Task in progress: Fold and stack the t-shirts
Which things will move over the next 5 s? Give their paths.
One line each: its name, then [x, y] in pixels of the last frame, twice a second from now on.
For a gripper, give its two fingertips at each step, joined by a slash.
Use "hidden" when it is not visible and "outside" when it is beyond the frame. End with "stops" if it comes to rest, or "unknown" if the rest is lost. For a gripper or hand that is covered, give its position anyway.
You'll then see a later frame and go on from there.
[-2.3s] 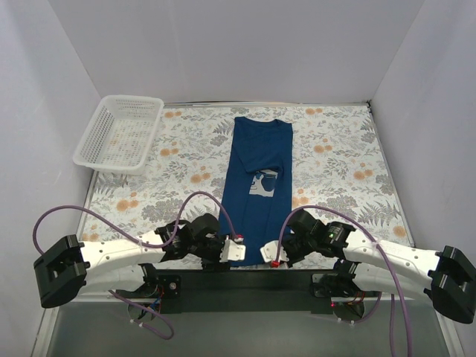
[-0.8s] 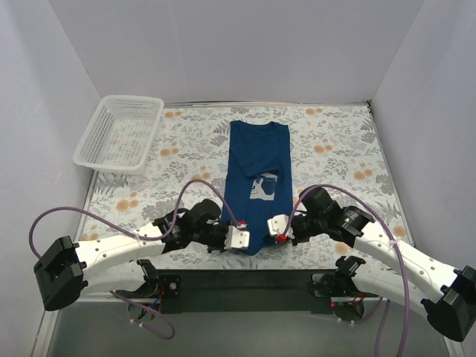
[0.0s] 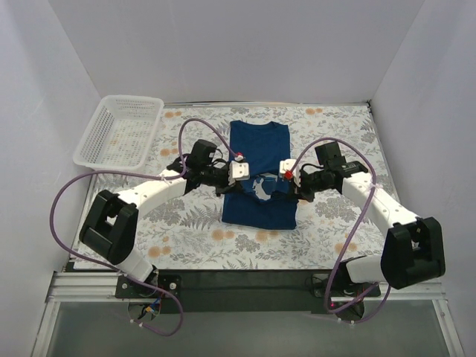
robot's left gripper: [243, 188]/[244, 192] [242, 174]/[242, 177] [242, 167]/[243, 170] [242, 162]/[242, 166] [240, 163]/[241, 166] [240, 163]/[241, 166] [233, 147]/[241, 159] [227, 146]/[238, 154] [226, 177]/[236, 182] [229, 206]/[234, 223] [233, 203]/[234, 219]
robot's right gripper: [286, 197]/[286, 196] [285, 181]/[285, 180] [285, 174]/[285, 173] [284, 170]/[284, 169] [283, 166]/[283, 165] [283, 166]/[283, 165] [286, 161]/[292, 154] [284, 160]/[285, 158] [285, 171]/[287, 169] [295, 204]/[295, 188] [296, 218]/[293, 201]

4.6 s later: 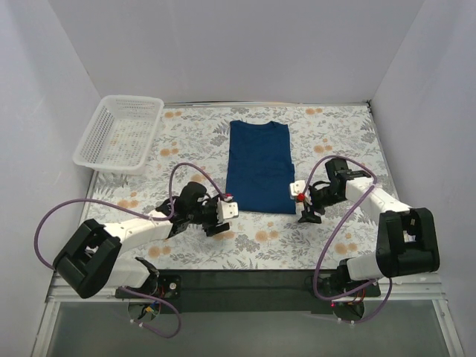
dark blue t-shirt: [260, 169] [260, 169] [260, 169] [260, 169] [257, 172] [255, 175] [255, 172] [256, 170] [255, 164] [252, 156] [251, 156]
robot's left gripper: [227, 212]/[229, 229] [236, 201]/[236, 217] [235, 198]/[235, 209] [235, 202]/[235, 208] [235, 206]/[235, 210] [234, 216]/[234, 219] [235, 217]/[235, 220] [231, 179]/[231, 182] [229, 158]/[229, 161] [228, 139]/[229, 142] [225, 138]/[226, 140]
robot's right gripper: [298, 220]/[295, 203] [296, 218]/[293, 201] [293, 219]/[289, 202] [289, 219]/[286, 205] [286, 208]/[286, 206] [290, 216]/[290, 215] [287, 203]/[287, 201] [283, 170]/[283, 169] [276, 147]/[276, 146] [270, 128]/[271, 127] [268, 130]/[268, 129]

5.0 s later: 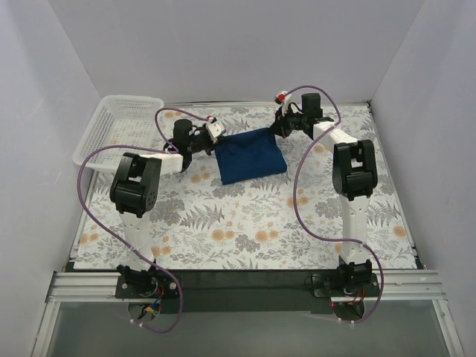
dark blue t-shirt: [251, 156] [249, 151] [248, 152] [245, 153] [243, 153] [240, 153] [238, 153] [237, 153] [237, 153] [239, 154] [253, 159]
robot's left gripper: [225, 137]/[226, 140] [220, 137]/[222, 139] [218, 140]/[220, 142] [216, 141]/[218, 143] [213, 146]/[215, 148] [209, 148]/[211, 150] [206, 152]/[208, 153] [181, 150]/[203, 154] [198, 143]/[215, 145] [211, 157]/[223, 153] [202, 156]/[217, 153]
robot's right gripper: [268, 130]/[268, 129] [263, 122]/[264, 121] [261, 123]/[262, 122] [258, 125]/[259, 124] [253, 124]/[253, 124] [250, 122]/[251, 121] [241, 124]/[248, 118] [252, 126]/[264, 116] [255, 135]/[258, 133] [256, 147]/[260, 146] [272, 166]/[279, 165]

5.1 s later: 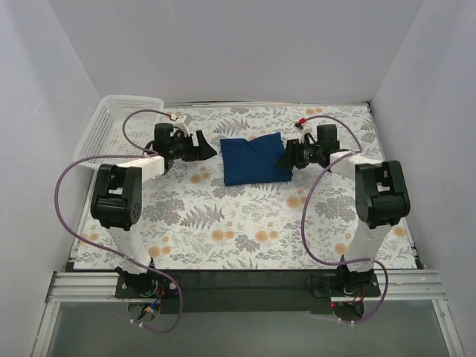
robot's left gripper: [203, 154]/[217, 153] [241, 166]/[250, 170] [243, 174]/[252, 176] [243, 174]/[252, 176] [230, 138]/[242, 140] [233, 147]/[242, 143] [233, 142]/[242, 137] [228, 131]/[240, 127] [193, 106]/[215, 113] [178, 155]/[200, 160] [175, 180]/[196, 183]
robot's right gripper: [274, 165]/[282, 163] [269, 142]/[270, 141] [266, 138]/[267, 139] [278, 126]/[279, 127] [283, 133]/[285, 133] [275, 164]/[275, 164] [275, 172]/[275, 173] [275, 164]/[278, 164] [283, 153]/[294, 150] [277, 158]/[285, 155] [286, 157]/[286, 157]

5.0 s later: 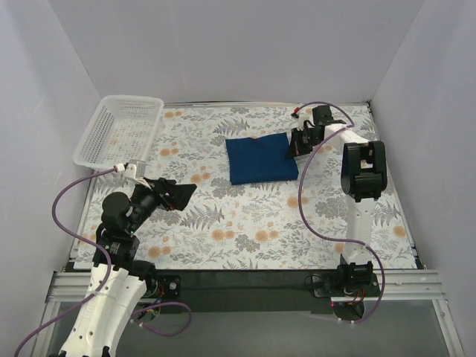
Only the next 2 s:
dark blue t-shirt: [261, 159] [311, 147] [333, 141] stops
robot's left gripper: [175, 180]/[196, 184] [178, 189]/[198, 191] [180, 190]/[199, 192] [171, 183]/[193, 181] [152, 182]/[178, 176]
robot's right gripper: [287, 157]/[288, 157] [344, 142]/[345, 142] [358, 135]/[370, 131] [346, 149]/[371, 137] [357, 174]/[390, 172]

